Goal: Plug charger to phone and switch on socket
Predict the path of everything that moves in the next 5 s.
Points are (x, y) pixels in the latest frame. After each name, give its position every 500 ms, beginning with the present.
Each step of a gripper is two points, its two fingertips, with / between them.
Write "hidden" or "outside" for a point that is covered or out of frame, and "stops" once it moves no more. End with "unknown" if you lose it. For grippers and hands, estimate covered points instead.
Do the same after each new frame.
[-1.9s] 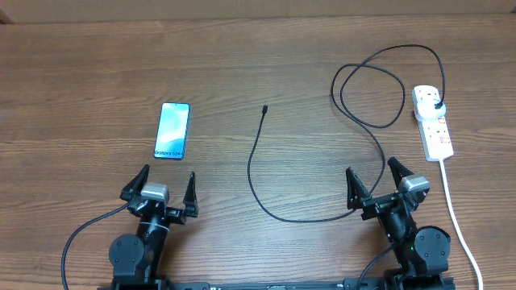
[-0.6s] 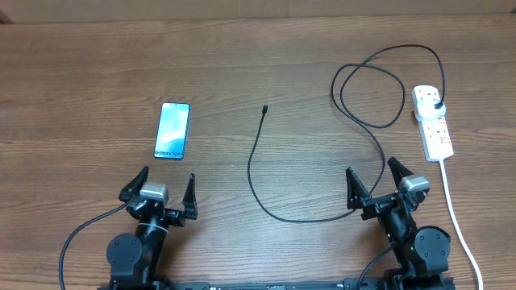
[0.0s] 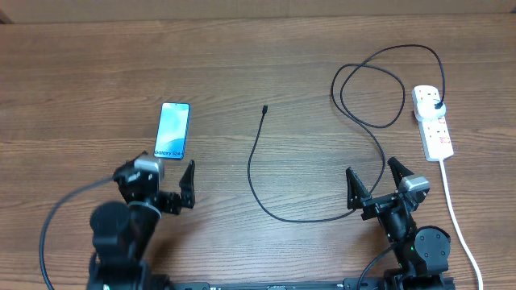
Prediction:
robot's left gripper: (148, 155)/(192, 162) (149, 111)/(191, 116) (161, 109)/(199, 110) (166, 128)/(200, 130) (159, 128)/(193, 130) (152, 124)/(187, 124) (154, 125)/(189, 126) (160, 127)/(194, 128) (159, 128)/(193, 129) (157, 131)/(190, 133) (158, 134)/(190, 132)

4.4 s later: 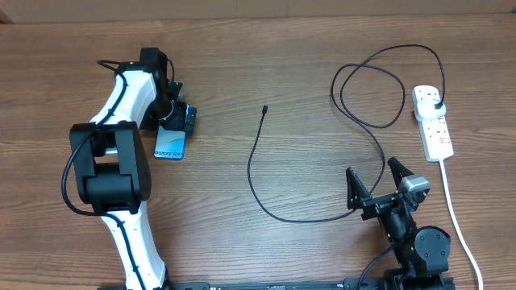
blue-screen smartphone: (173, 130) (178, 133) (183, 135) (194, 135) (198, 134) (198, 133) (197, 133) (196, 136) (196, 136) (206, 133) (221, 128)
robot's left gripper: (157, 131)/(191, 133) (157, 133)/(189, 133) (167, 138)/(196, 134) (184, 140)/(211, 136) (183, 135)/(215, 129) (182, 132)/(213, 127) (182, 133)/(210, 129) (182, 136)/(210, 133) (184, 138)/(211, 134) (183, 136)/(211, 133) (196, 123)/(222, 116)

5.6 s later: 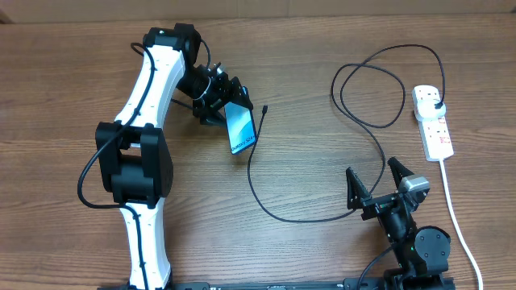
blue-screen smartphone: (239, 122) (240, 126) (244, 126) (253, 119) (262, 108) (262, 91) (254, 82) stops
robot's left gripper: (230, 123)/(250, 108) (231, 130)/(252, 110) (234, 129)/(253, 109) (246, 125)/(260, 98) (255, 119)/(265, 89) (259, 103)/(263, 70) (249, 96)/(251, 62) stops

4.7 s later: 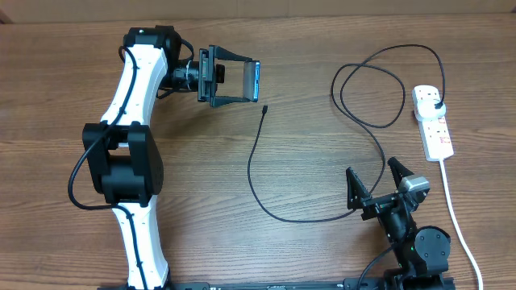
blue-screen smartphone: (252, 81) (252, 81) (252, 81) (252, 82) (252, 83) (252, 86) (245, 100) (251, 117) (259, 125) (262, 128) (264, 130)
robot's left gripper: (249, 95)/(251, 61) (249, 95)/(251, 61) (249, 95)/(251, 61) (249, 96)/(251, 62) (249, 96)/(251, 63) (249, 98)/(251, 65) (239, 114)/(247, 84) (237, 130)/(250, 105) (252, 136)/(267, 113) (254, 139)/(269, 116) (256, 140)/(272, 117)
robot's right gripper: (350, 169)/(390, 158) (350, 169)/(390, 158) (344, 173)/(381, 159) (339, 179)/(373, 164) (345, 177)/(381, 161) (346, 167)/(383, 153) (324, 144)/(353, 138) (310, 127)/(329, 138) (282, 135)/(299, 144) (273, 130)/(288, 139) (276, 128)/(287, 135)

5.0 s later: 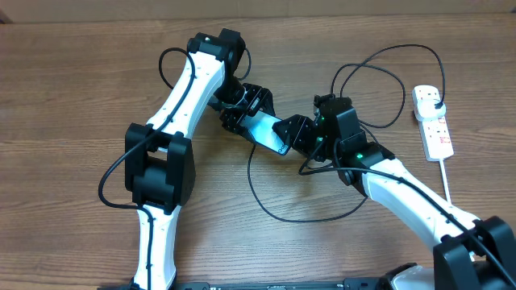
blue-screen smartphone: (264, 130) (263, 130) (263, 130) (283, 119) (304, 107) (324, 96) (336, 61) (320, 53) (318, 47) (318, 42) (318, 39)
robot's left gripper: (256, 140)/(272, 117) (256, 140)/(272, 117) (256, 141)/(271, 118) (260, 137)/(272, 119) (262, 132)/(282, 105) (296, 87)/(314, 61) (308, 62)/(321, 34) (314, 45)/(324, 16) (318, 43)/(325, 21) (320, 36)/(323, 30) (321, 33)/(321, 32)
robot's right gripper: (276, 128)/(287, 135) (268, 129)/(278, 135) (271, 131)/(275, 133) (272, 132)/(273, 132) (286, 131)/(286, 131) (334, 95)/(334, 95) (344, 56)/(344, 57) (329, 56)/(329, 56) (319, 56)/(319, 56) (321, 51)/(321, 51) (322, 48)/(321, 52)

